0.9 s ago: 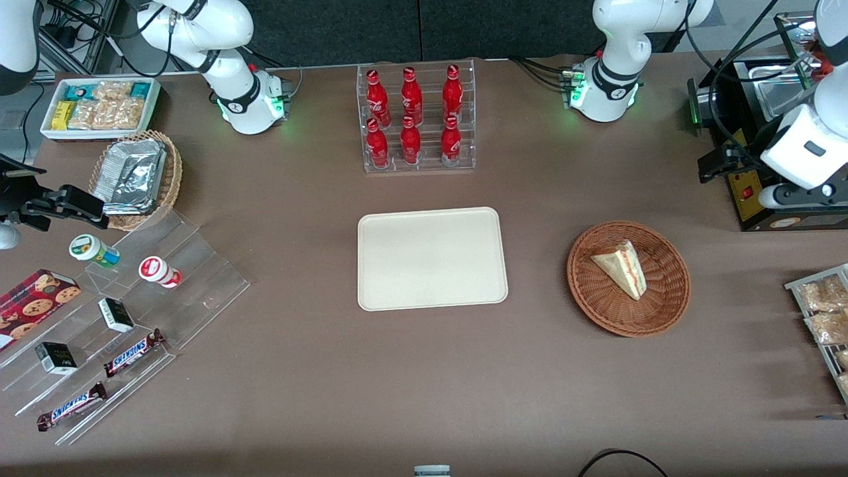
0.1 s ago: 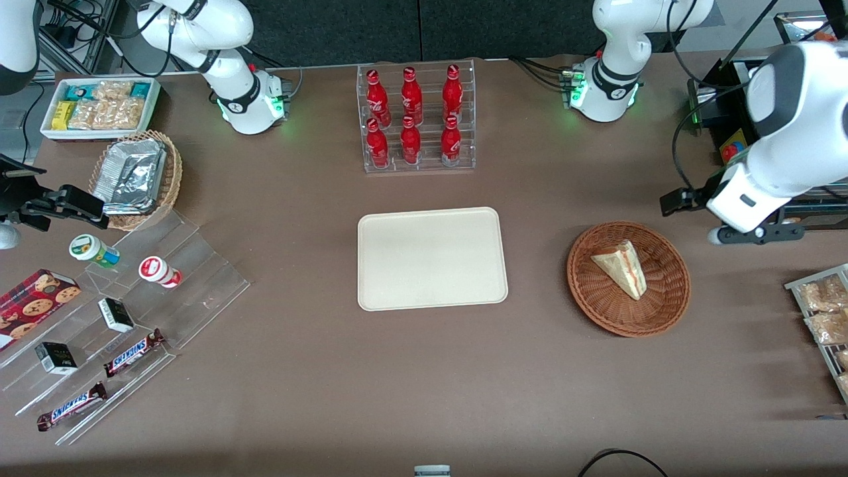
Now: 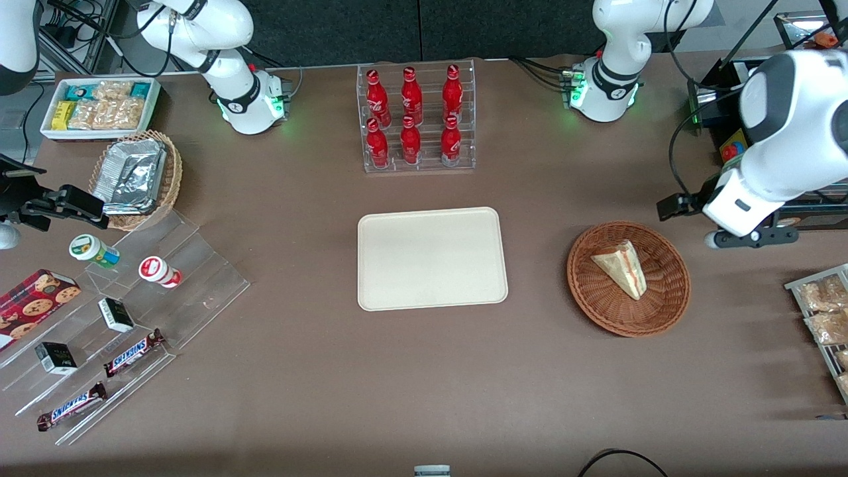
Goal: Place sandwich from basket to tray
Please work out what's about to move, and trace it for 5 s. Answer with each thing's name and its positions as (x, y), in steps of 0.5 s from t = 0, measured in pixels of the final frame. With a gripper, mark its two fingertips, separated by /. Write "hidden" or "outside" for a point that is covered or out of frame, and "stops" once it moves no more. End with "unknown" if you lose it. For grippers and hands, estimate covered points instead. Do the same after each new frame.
wrapped triangular sandwich: (621, 268) (621, 268) (621, 268) (621, 268) (621, 267) (620, 267) (589, 267) (529, 269) (469, 271) (446, 269) (441, 266)
gripper: (662, 217)/(708, 213) (644, 247)/(679, 231) (620, 269)/(648, 246) (611, 267)/(638, 245) (614, 263)/(625, 254) (620, 259)/(625, 255) (593, 254)/(598, 251) (516, 255)/(522, 253) (461, 252)/(467, 252) (443, 250)/(449, 250) (441, 252)/(447, 252)

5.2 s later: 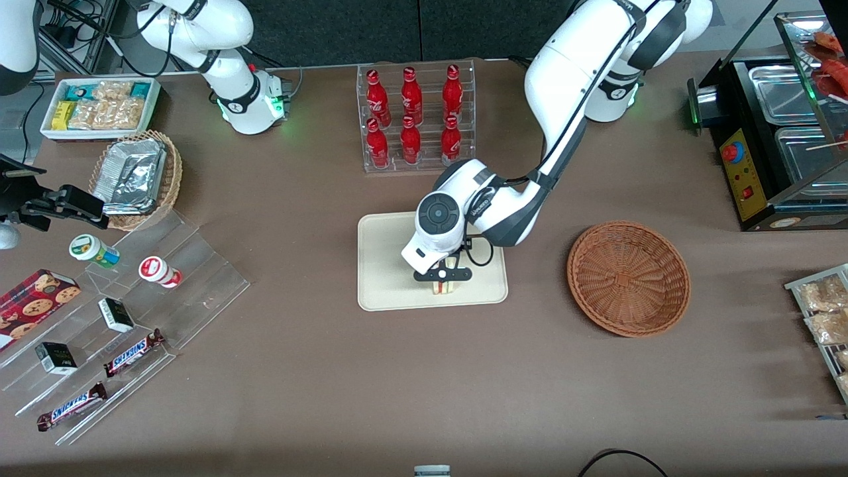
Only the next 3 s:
gripper: (441, 251)/(447, 251) (427, 249)/(457, 248) (423, 253)/(459, 252) (461, 252)/(502, 251) (569, 247)/(616, 248) (625, 238)/(674, 242) (656, 210)/(708, 212)

